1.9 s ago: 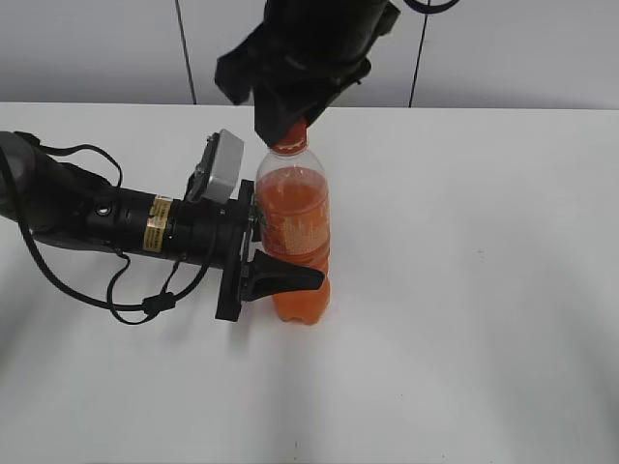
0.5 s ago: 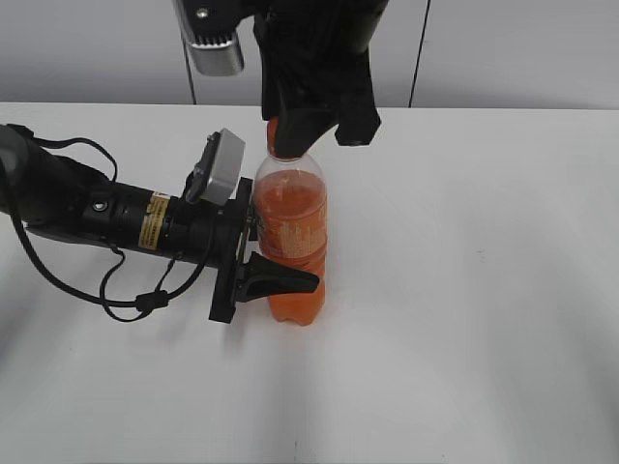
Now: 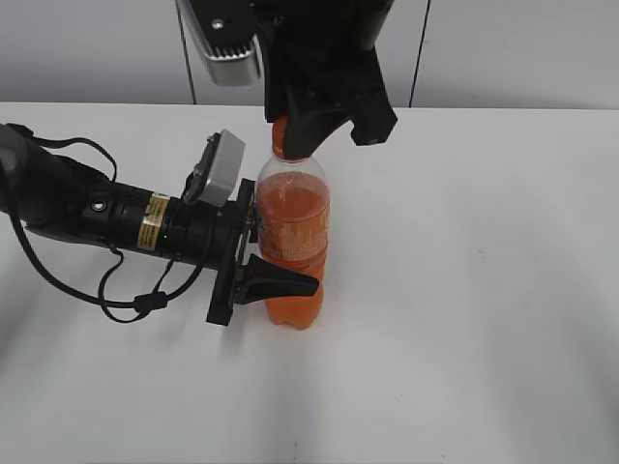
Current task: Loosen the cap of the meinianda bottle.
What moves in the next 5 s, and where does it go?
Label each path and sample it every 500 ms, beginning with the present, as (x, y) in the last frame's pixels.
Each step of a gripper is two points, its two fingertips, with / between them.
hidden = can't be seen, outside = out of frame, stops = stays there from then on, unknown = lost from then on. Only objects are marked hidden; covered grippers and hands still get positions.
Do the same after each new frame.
robot's right gripper: (299, 143)/(284, 117) (303, 142)/(283, 116) (305, 142)/(282, 117) (304, 142)/(283, 117) (304, 144)/(280, 112) (295, 130)/(276, 95) (276, 111)/(270, 74) (244, 103)/(270, 82) (249, 84)/(298, 87) (267, 111)/(323, 114) (264, 133)/(318, 134)

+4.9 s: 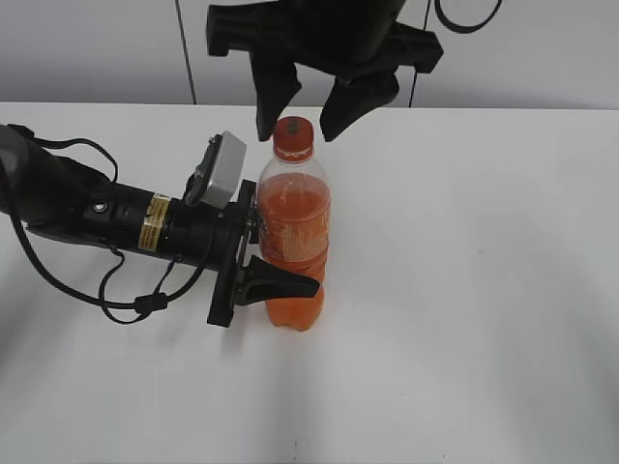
orange bottle cap: (293, 135) (293, 133) (293, 133) (290, 133) (293, 131) (293, 86) (405, 91) (515, 110) (567, 201) (556, 222) (544, 243)
robot's right gripper: (266, 131)/(320, 132) (272, 135)/(309, 136) (282, 142)/(304, 127) (295, 148)/(290, 121) (305, 143)/(294, 116) (305, 104)/(295, 73) (365, 51)/(379, 28) (505, 119)/(529, 113) (554, 208)/(579, 208) (538, 242)/(561, 243) (527, 252)/(550, 255)

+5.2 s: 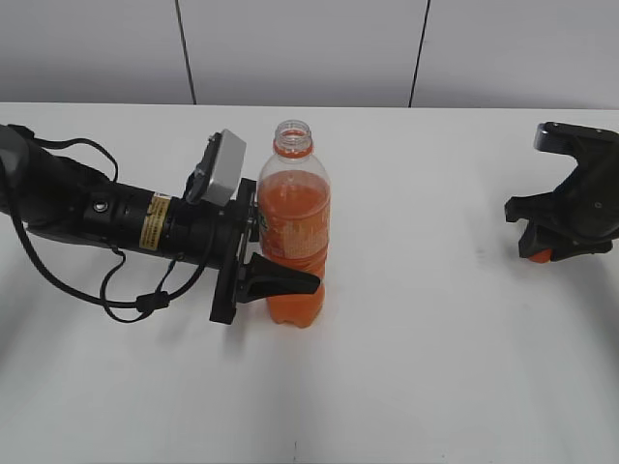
orange bottle cap: (540, 251) (540, 256) (535, 261) (517, 269) stops
robot's left gripper: (319, 248)/(317, 280) (319, 248)/(317, 280) (319, 248)/(317, 280) (319, 248)/(317, 280) (321, 241)/(318, 279) (325, 179)/(323, 231) (322, 83)/(324, 144) outside/(269, 17) outside/(56, 20) (7, 102)/(67, 105) outside/(18, 180)
robot's right gripper: (526, 253)/(549, 255) (526, 258)/(550, 261) (521, 260)/(556, 264) (514, 259)/(556, 265) (512, 248)/(553, 255) (512, 250)/(554, 257) (529, 170)/(573, 178) (574, 92)/outside (592, 67)/outside outside outside

